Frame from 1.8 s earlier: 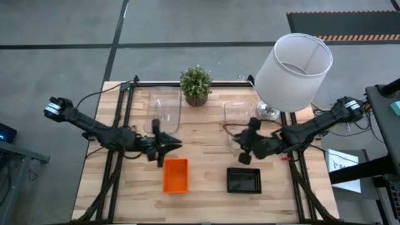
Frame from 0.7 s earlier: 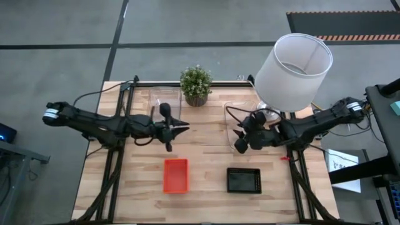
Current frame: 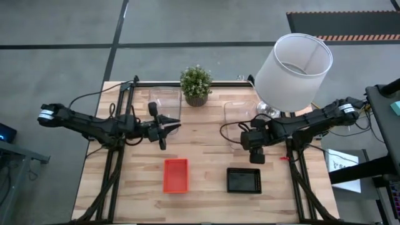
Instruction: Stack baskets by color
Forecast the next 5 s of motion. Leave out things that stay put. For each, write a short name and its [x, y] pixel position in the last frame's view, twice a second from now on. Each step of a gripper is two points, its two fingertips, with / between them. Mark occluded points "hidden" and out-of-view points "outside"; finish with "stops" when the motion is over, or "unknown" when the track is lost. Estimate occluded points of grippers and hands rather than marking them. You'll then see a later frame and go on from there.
clear plastic basket: [241, 124] [241, 124] [241, 124] [238, 125] [237, 119] [231, 119] [226, 119] [207, 119] [193, 110] [183, 107] [173, 104]
robot's left gripper: [180, 120]/[181, 123] [180, 120]/[181, 122] [181, 120]/[181, 122] [181, 120]/[181, 122] [176, 110]/[177, 113] [168, 107]/[169, 109] [157, 104]/[159, 107] [152, 101]/[154, 104] [139, 93]/[141, 95] [133, 91]/[135, 93] [134, 92]/[136, 94]
robot's right gripper: [249, 148]/[249, 142] [246, 154]/[245, 149] [241, 153]/[241, 151] [240, 151]/[240, 151] [238, 146]/[238, 146] [231, 147]/[231, 147] [221, 149]/[221, 149] [204, 149]/[204, 149] [191, 139]/[191, 139] [181, 134]/[181, 134] [171, 132]/[171, 132]

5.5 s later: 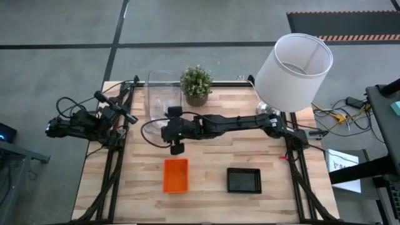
robot's left gripper: [134, 92]/[136, 93] [133, 91]/[136, 93] [134, 91]/[136, 93] [134, 92]/[136, 93] [134, 92]/[136, 93] [134, 92]/[136, 93] [134, 92]/[136, 93] [134, 92]/[136, 93] [134, 92]/[136, 94] [136, 93]/[138, 95] [156, 113]/[157, 115]
robot's right gripper: [164, 127]/[164, 127] [162, 125]/[162, 125] [163, 125]/[163, 125] [162, 125]/[162, 125] [163, 124]/[163, 124] [163, 124]/[163, 123] [163, 124]/[163, 121] [164, 124]/[164, 123] [163, 124]/[163, 120] [172, 126]/[172, 122] [187, 139]/[187, 137]

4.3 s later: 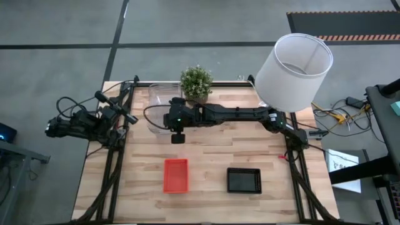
robot's left gripper: [134, 92]/[136, 94] [147, 101]/[149, 104] [160, 143]/[160, 145] [164, 143]/[163, 146] [159, 141]/[158, 144] [162, 137]/[161, 139] [157, 135]/[156, 138] stops
robot's right gripper: [167, 123]/[167, 118] [180, 134]/[180, 132] [197, 140]/[197, 138] [226, 139]/[226, 138] [246, 134]/[246, 132] [254, 126]/[255, 124] [258, 124]/[259, 123] [257, 126]/[257, 124] [253, 135]/[253, 133] [252, 139]/[252, 137] [252, 138]/[252, 137]

